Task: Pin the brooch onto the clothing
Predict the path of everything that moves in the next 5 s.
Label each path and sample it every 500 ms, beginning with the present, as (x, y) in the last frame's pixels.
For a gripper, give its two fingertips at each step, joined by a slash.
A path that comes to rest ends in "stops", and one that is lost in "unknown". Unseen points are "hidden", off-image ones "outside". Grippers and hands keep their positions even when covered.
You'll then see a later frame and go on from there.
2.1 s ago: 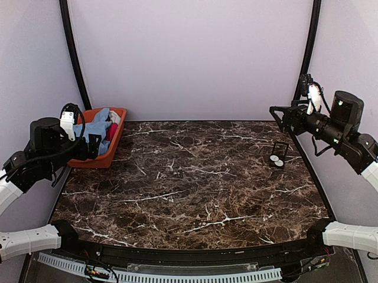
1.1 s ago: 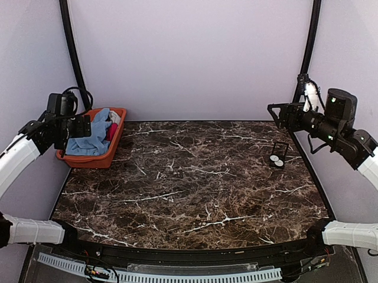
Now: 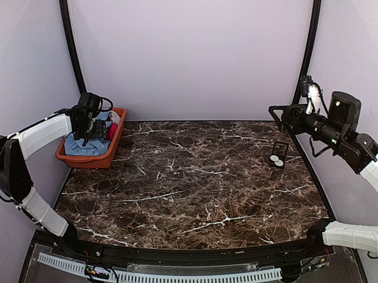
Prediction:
light blue shirt: (91, 135) (90, 136) (90, 134) (100, 125) (145, 126) (179, 154) (197, 172) (203, 178) stops
robot's left gripper: (82, 134)/(101, 132) (90, 137)/(99, 136) (94, 129)/(95, 129) (105, 85)/(105, 85) (164, 68)/(165, 68) (200, 115)/(204, 115) (185, 134)/(202, 139) (203, 180)/(217, 205) (217, 218)/(215, 246) (228, 220)/(226, 243) (231, 225)/(230, 240)
robot's right gripper: (270, 108)/(290, 107) (270, 109)/(290, 107) (266, 111)/(286, 109) (262, 113)/(282, 111) (259, 116)/(278, 113) (259, 116)/(278, 113) (256, 122)/(275, 116) (250, 130)/(268, 119) (255, 120)/(274, 110) stops

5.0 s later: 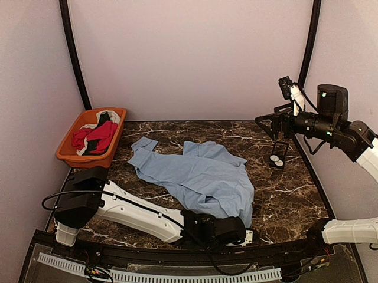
light blue shirt: (203, 178) (203, 178) (193, 170) (190, 171) (189, 175) (187, 187) (191, 194) (201, 185) (217, 171) (221, 160) (224, 155)
robot's left gripper: (230, 225)/(230, 240) (228, 228)/(228, 229) (211, 156)/(211, 157) (204, 164)/(205, 165) (200, 160)/(201, 162) (178, 170)/(178, 172) (176, 183)/(176, 184) (162, 143)/(170, 182) (170, 157)/(183, 187) (179, 172)/(193, 198) (186, 188)/(195, 207)
robot's right gripper: (256, 120)/(274, 110) (254, 126)/(271, 112) (254, 145)/(261, 117) (237, 155)/(232, 126) (228, 169)/(221, 145) (223, 172)/(213, 148) (204, 187)/(198, 179) (215, 164)/(214, 164) (238, 125)/(238, 124) (244, 113)/(244, 113) (249, 108)/(249, 108)

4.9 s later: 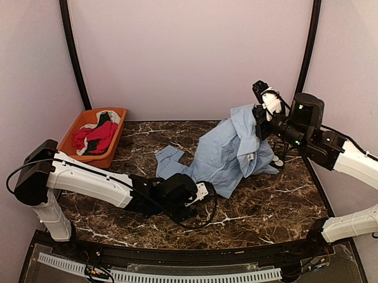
light blue shirt: (223, 156) (226, 153) (231, 151) (219, 143) (209, 158) (188, 163) (182, 184) (177, 195) stops
robot's left gripper: (186, 189)/(195, 208) (184, 175)/(198, 194) (205, 178)/(206, 180) (171, 107)/(172, 108) (143, 114)/(144, 115) (123, 105)/(124, 106) (126, 148)/(126, 149) (130, 158)/(132, 159) (128, 159)/(139, 167) (104, 140)/(132, 149) (114, 147)/(140, 157)
robot's right gripper: (249, 108)/(249, 108) (252, 107)/(252, 106) (253, 106)/(253, 106) (263, 96)/(263, 96) (273, 84)/(273, 84) (242, 101)/(245, 98) (224, 133)/(236, 116) (239, 169)/(244, 144) (235, 186)/(234, 157) (220, 190)/(216, 164) (218, 194)/(214, 183)

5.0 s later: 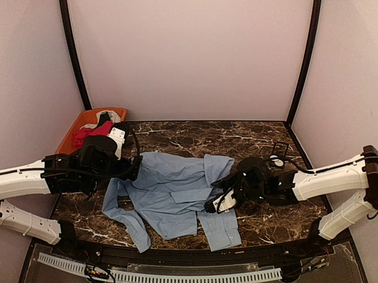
light blue shirt: (176, 196) (176, 196) (177, 193) (181, 186) (184, 183) (181, 188) (165, 199) (163, 202) stops
robot's left gripper: (115, 147)/(142, 157) (120, 149)/(146, 160) (125, 151)/(149, 165) (151, 156)/(168, 182) (141, 138)/(163, 161) (146, 145)/(146, 145) (122, 144)/(122, 144) (122, 145)/(123, 145) stops
robot's right gripper: (217, 195)/(213, 184) (210, 197)/(205, 186) (198, 174)/(198, 173) (207, 119)/(207, 119) (213, 112)/(214, 112) (211, 132)/(211, 132) (201, 194)/(197, 165) (185, 208)/(179, 186) (168, 208)/(161, 191) (172, 212)/(165, 198) (173, 204)/(170, 198)

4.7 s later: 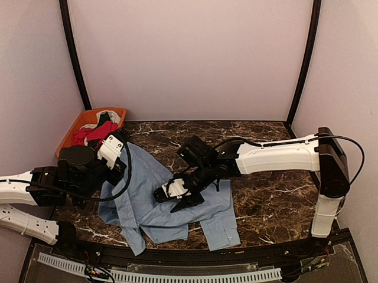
light blue shirt: (163, 202) (163, 202) (163, 202) (163, 202) (168, 184) (178, 153) (188, 137) (203, 139) (212, 149) (194, 170) (194, 174)
robot's left gripper: (123, 147)/(124, 148) (123, 147)/(124, 148) (123, 147)/(124, 148) (124, 148)/(124, 148) (117, 131)/(117, 131) (114, 74)/(114, 75) (105, 67)/(106, 68) (97, 88)/(97, 89) (140, 100)/(140, 101) (138, 116)/(138, 117) (154, 125)/(154, 125)
robot's right gripper: (172, 211)/(166, 199) (175, 202)/(171, 194) (173, 202)/(167, 189) (172, 200)/(171, 199) (196, 158)/(196, 157) (236, 79)/(236, 79) (269, 35)/(269, 35) (285, 35)/(285, 35) (277, 48)/(277, 48) (237, 106)/(237, 106) (240, 93)/(240, 93)

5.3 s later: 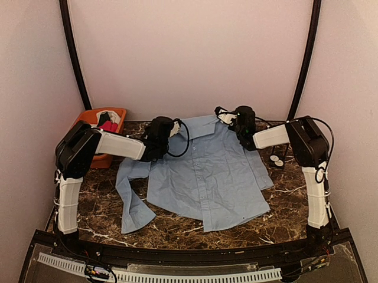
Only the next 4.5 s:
light blue shirt: (197, 173) (193, 172) (189, 171) (188, 172) (188, 172) (188, 172) (188, 173) (186, 185) (189, 200) (189, 202)
robot's left gripper: (152, 126)/(153, 127) (137, 108)/(145, 123) (137, 113)/(153, 126) (130, 128)/(151, 137) (117, 130)/(141, 136) (117, 132)/(141, 138) (116, 136)/(140, 142) (114, 133)/(139, 138) (118, 135)/(142, 142) (140, 147)/(157, 165)
robot's right gripper: (237, 112)/(238, 111) (237, 104)/(248, 88) (222, 132)/(231, 114) (196, 194)/(195, 171) (181, 213)/(180, 193) (176, 216)/(175, 203) (179, 212)/(179, 212) (185, 186)/(185, 186) (196, 218)/(192, 205) (199, 168)/(204, 151)

